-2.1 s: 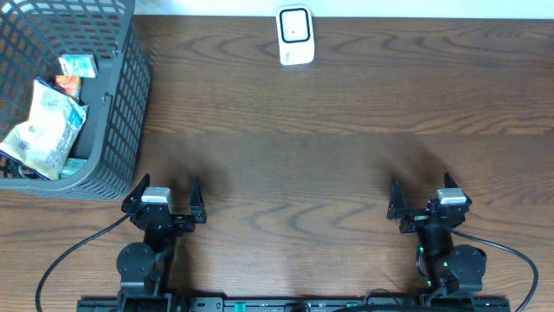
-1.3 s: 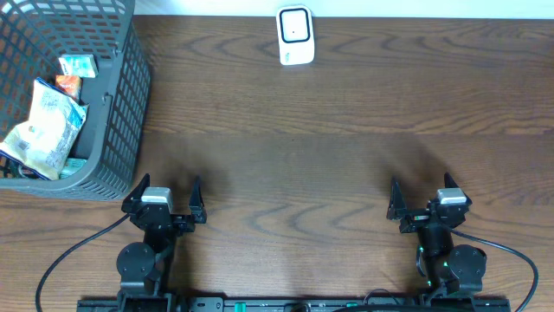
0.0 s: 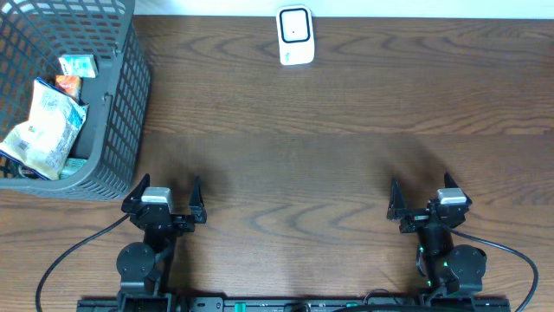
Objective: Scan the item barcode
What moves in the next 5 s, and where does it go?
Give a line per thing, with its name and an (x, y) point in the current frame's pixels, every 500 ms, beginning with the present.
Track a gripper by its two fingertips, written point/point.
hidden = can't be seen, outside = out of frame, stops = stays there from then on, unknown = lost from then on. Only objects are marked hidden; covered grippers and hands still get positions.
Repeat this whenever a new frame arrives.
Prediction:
left gripper: (146, 174)/(197, 176) (146, 174)/(197, 176) (146, 174)/(197, 176) (139, 174)/(193, 177) (120, 175)/(183, 180) (101, 176)/(173, 183) (132, 79)/(202, 103) (130, 48)/(186, 59) (108, 22)/(145, 17) outside (14, 66)/(46, 70)

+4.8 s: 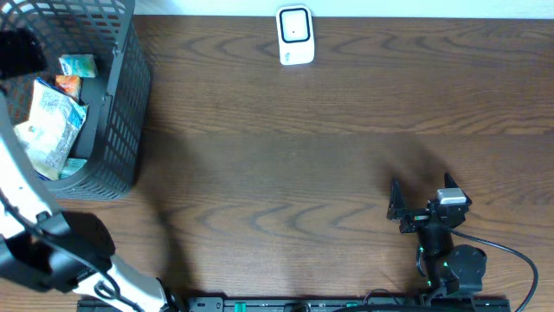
white and blue snack bag: (46, 129) (46, 129) (46, 129) (46, 126) (48, 110) (50, 93) (68, 67) (98, 33) (224, 62) (313, 96) (334, 120)
left gripper: (9, 56)/(42, 61) (23, 81)/(54, 83) (36, 106)/(66, 106) (47, 122)/(75, 120) (45, 102)/(67, 102) (42, 82)/(59, 84) (50, 57)/(64, 63) (65, 30)/(76, 42) (208, 48)/(217, 60) (310, 75)/(317, 85) (327, 96)/(343, 102)

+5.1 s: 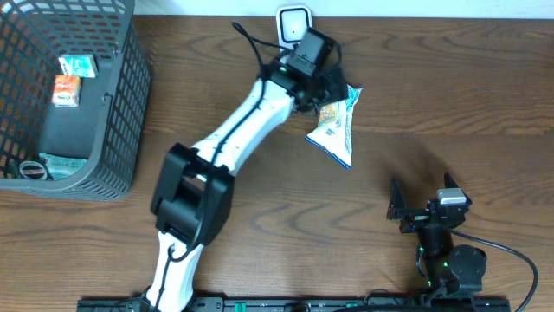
white and blue snack bag: (335, 120) (335, 120) (335, 120) (333, 121) (317, 116) (313, 115) stops
left gripper: (325, 94)/(345, 100) (296, 30)/(305, 54) (329, 91)/(352, 95) (324, 111)/(344, 120) (312, 109)/(327, 117) (304, 111)/(325, 123) (303, 127)/(327, 140) (303, 100)/(330, 110) (297, 86)/(322, 94) (294, 102)/(317, 110) (287, 103)/(312, 112)

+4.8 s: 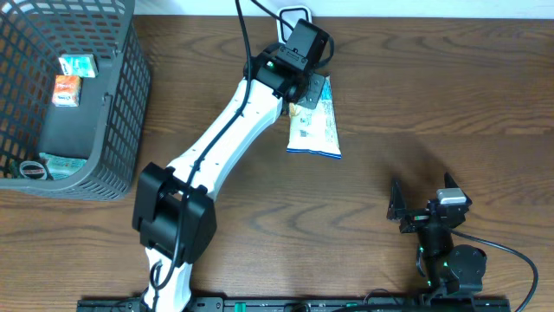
left gripper: (287, 98)/(313, 107) (286, 111)/(311, 119) (287, 113)/(313, 121) (294, 101)/(320, 109) (297, 114)/(321, 121) (294, 121)/(317, 130) (291, 141)/(310, 152) (291, 112)/(315, 121) (293, 105)/(317, 114) (288, 107)/(312, 116) (286, 92)/(297, 109)

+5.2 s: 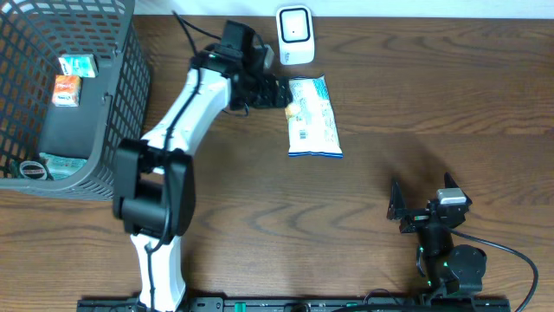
white and blue snack bag: (313, 117) (313, 117) (366, 117) (383, 118) stops
left gripper: (287, 82)/(289, 104) (306, 101)/(307, 121) (357, 104)/(355, 127) (362, 92)/(363, 116) (234, 88)/(246, 101) (107, 85)/(129, 87) (37, 97)/(64, 92) (53, 132)/(77, 128) (56, 147)/(81, 142) (56, 158)/(78, 154) (52, 128)/(69, 128)

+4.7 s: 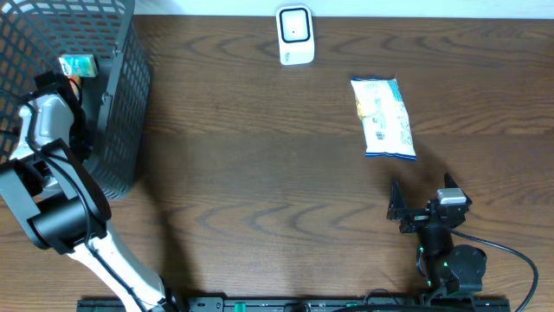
small teal wipes packet: hidden hidden (30, 36) (134, 28) (237, 60) (299, 96) (304, 119) (315, 130) stops
left gripper: (56, 163)/(76, 159) (49, 105)/(65, 107) (42, 48)/(54, 56) (134, 31)/(140, 38) (238, 61)/(240, 70) (301, 95)/(302, 105) (301, 103)/(300, 118) (300, 98)/(298, 120) (292, 102)/(291, 123) (296, 106)/(295, 126) (304, 112)/(303, 130)

